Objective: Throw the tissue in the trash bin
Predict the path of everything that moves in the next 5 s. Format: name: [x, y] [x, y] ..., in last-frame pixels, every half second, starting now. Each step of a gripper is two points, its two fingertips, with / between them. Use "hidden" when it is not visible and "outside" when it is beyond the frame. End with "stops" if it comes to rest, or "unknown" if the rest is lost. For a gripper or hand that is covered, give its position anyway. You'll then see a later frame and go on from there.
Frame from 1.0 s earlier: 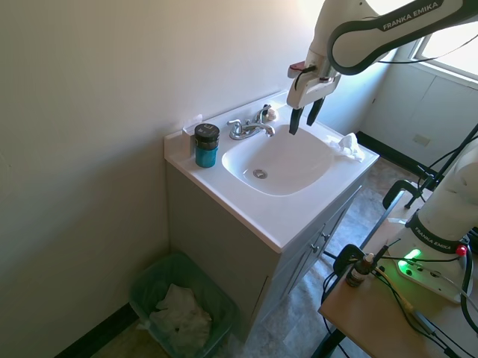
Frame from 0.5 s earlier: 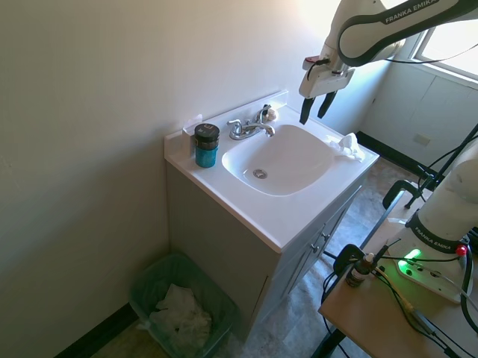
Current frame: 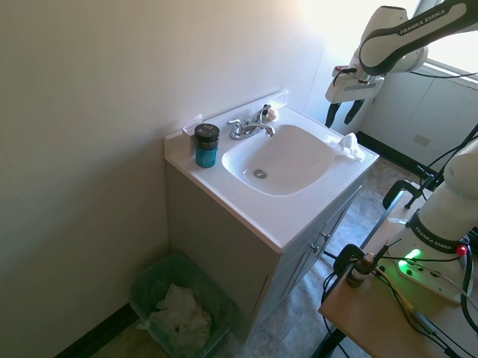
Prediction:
crumpled white tissue: [349, 147] [349, 147] [347, 148] [344, 148] [341, 148] [338, 133] [305, 111] [259, 132] [214, 175] [189, 209] [187, 213]
robot gripper: [328, 128]/[347, 125] [337, 139]/[355, 137] [340, 146]/[356, 145] [337, 150]/[352, 147] [340, 148]/[347, 146] [338, 133]/[342, 132] [307, 110]/[310, 108] [260, 128]/[264, 126] [216, 173]/[220, 170] [189, 205]/[193, 202] [186, 211]/[190, 208]

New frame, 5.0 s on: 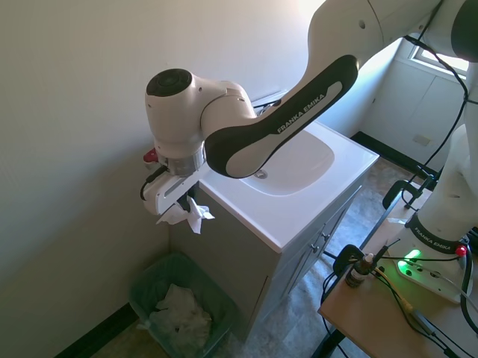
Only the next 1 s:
crumpled white tissue: [187, 213] [196, 282] [200, 311]
robot gripper: [186, 211]/[190, 208] [182, 217]/[196, 204] [181, 207]/[203, 188]

